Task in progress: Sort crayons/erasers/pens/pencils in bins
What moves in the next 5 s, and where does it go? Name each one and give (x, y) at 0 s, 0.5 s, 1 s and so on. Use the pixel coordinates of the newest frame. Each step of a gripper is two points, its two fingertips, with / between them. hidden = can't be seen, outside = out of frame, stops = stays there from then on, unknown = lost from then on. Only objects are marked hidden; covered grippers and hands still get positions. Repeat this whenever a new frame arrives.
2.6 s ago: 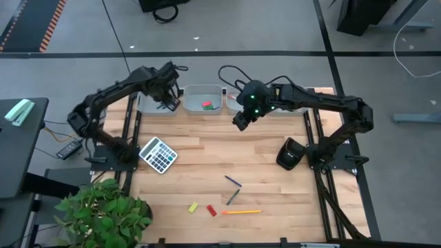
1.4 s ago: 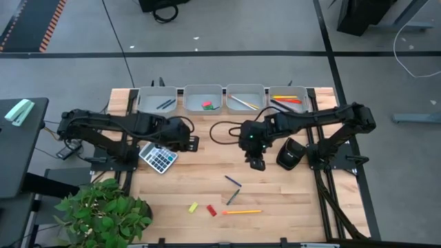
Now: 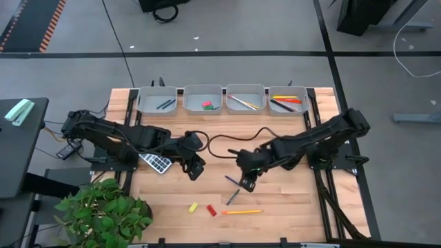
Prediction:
blue crayon: (233, 181) hidden hidden hidden hidden (229, 175) (233, 133) (232, 119) (227, 114) stops
robot's left gripper: (204, 161)/(205, 163) (199, 168)/(199, 169) (195, 179)/(196, 180) (192, 186)/(192, 187) (192, 185)/(192, 186) (196, 177)/(196, 178) (205, 138)/(206, 141) (218, 112)/(221, 117) (227, 110)/(229, 115) (226, 106)/(229, 109) (228, 107)/(229, 109)
robot's right gripper: (243, 179)/(245, 174) (237, 191)/(240, 188) (237, 186)/(239, 182) (237, 184)/(239, 181) (236, 183)/(237, 182) (234, 179)/(234, 178) (236, 139)/(236, 138) (234, 124)/(235, 123) (229, 120)/(229, 119) stops

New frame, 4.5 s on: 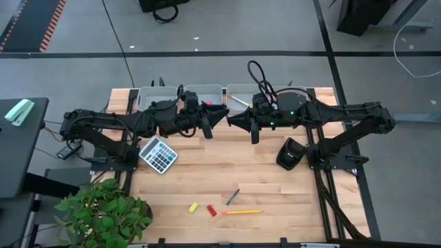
blue crayon: (227, 114) (227, 114) (226, 111) (220, 100) (203, 89) hidden hidden hidden hidden hidden hidden
robot's left gripper: (226, 106)/(229, 109) (228, 107)/(229, 109) (228, 107)/(229, 108) (222, 94)/(222, 95) (204, 85)/(205, 85) (172, 94)/(173, 94) (167, 98)/(168, 99) (168, 102)/(169, 103) (164, 97)/(164, 97) (173, 104)/(175, 105) (188, 119)/(189, 120)
robot's right gripper: (228, 120)/(228, 120) (228, 119)/(228, 118) (228, 118)/(228, 118) (228, 114)/(229, 111) (234, 117)/(235, 113) (247, 120)/(247, 115) (256, 105)/(257, 101) (256, 96)/(259, 93) (253, 93)/(257, 91) (251, 109)/(255, 107) (263, 138)/(268, 137)

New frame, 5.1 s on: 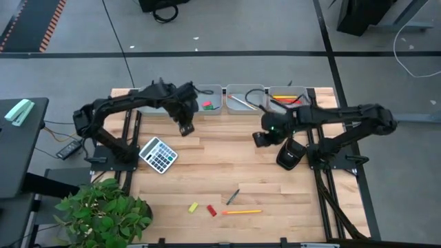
yellow pencil with orange cap: (241, 211) (241, 211) (241, 211) (241, 211) (241, 211) (241, 211) (241, 211) (242, 212) (245, 211) (249, 182) (247, 147)
robot's left gripper: (190, 125)/(191, 126) (199, 138)/(199, 139) (222, 153)/(222, 153) (220, 178)/(220, 179) (217, 188)/(217, 189) (216, 192)/(216, 192) (215, 196)/(215, 197) (214, 196)/(215, 197) (214, 197)/(215, 197) (222, 186)/(222, 187) (229, 149)/(230, 150)
robot's right gripper: (260, 145)/(264, 144) (265, 173)/(269, 171) (270, 197)/(271, 192) (254, 193)/(256, 188) (247, 207)/(247, 202) (241, 216)/(241, 210) (244, 216)/(243, 210) (249, 215)/(248, 211) (252, 213)/(252, 211) (259, 187)/(259, 185) (252, 151)/(253, 150)

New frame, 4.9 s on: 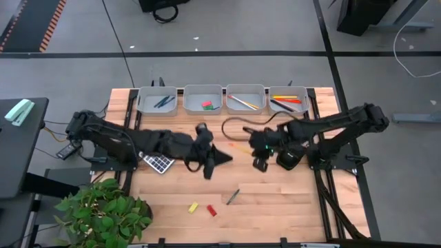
yellow pencil with orange cap: (247, 152) (243, 127) (243, 96) (243, 94) (244, 91) (246, 93) (245, 93) (244, 99) (244, 100) hidden hidden
robot's left gripper: (232, 158)/(233, 159) (203, 130)/(203, 130) (195, 123)/(195, 124) (190, 97)/(191, 98) (190, 92)/(191, 93) (192, 96)/(192, 96) (192, 97)/(192, 97) (191, 98)/(191, 99) (183, 118)/(184, 118) (184, 130)/(185, 131) (184, 145)/(186, 147)
robot's right gripper: (253, 157)/(253, 155) (248, 132)/(249, 130) (244, 100)/(245, 99) (249, 96)/(250, 95) (247, 94)/(248, 93) (251, 96)/(251, 95) (249, 96)/(250, 95) (248, 97)/(249, 95) (243, 101)/(245, 98) (232, 126)/(234, 123) (230, 140)/(231, 137)

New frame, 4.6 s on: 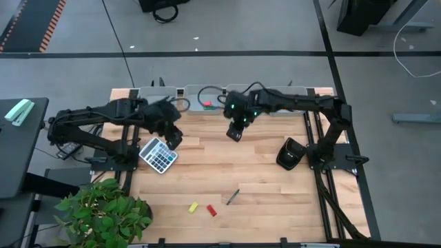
robot's left gripper: (182, 133)/(183, 134) (185, 149)/(187, 151) (191, 173)/(193, 175) (199, 197)/(200, 198) (192, 206)/(194, 207) (193, 206)/(199, 208) (189, 205)/(197, 208) (192, 206)/(200, 210) (193, 207)/(199, 209) (195, 208)/(199, 210) (207, 194)/(210, 196)
robot's right gripper: (231, 131)/(232, 128) (230, 142)/(232, 139) (241, 152)/(242, 149) (256, 155)/(257, 152) (260, 162)/(260, 158) (265, 169)/(265, 166) (265, 162)/(266, 159) stops

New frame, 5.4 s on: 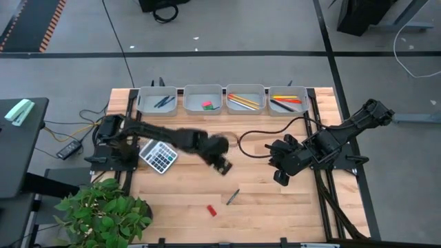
robot's left gripper: (222, 165)/(225, 167) (215, 114)/(218, 115) (202, 94)/(204, 96) (198, 100)/(200, 102) (191, 102)/(196, 107) (203, 107)/(205, 114) (204, 157)/(201, 165) (217, 194)/(211, 204) (214, 203)/(209, 212) (213, 206)/(209, 214) (213, 207)/(209, 214)
robot's right gripper: (269, 164)/(270, 162) (265, 144)/(266, 142) (259, 119)/(261, 118) (257, 113)/(259, 112) (256, 115)/(258, 115) (255, 123)/(257, 122) (257, 151)/(258, 149) (267, 173)/(268, 170) (275, 181)/(275, 179) stops

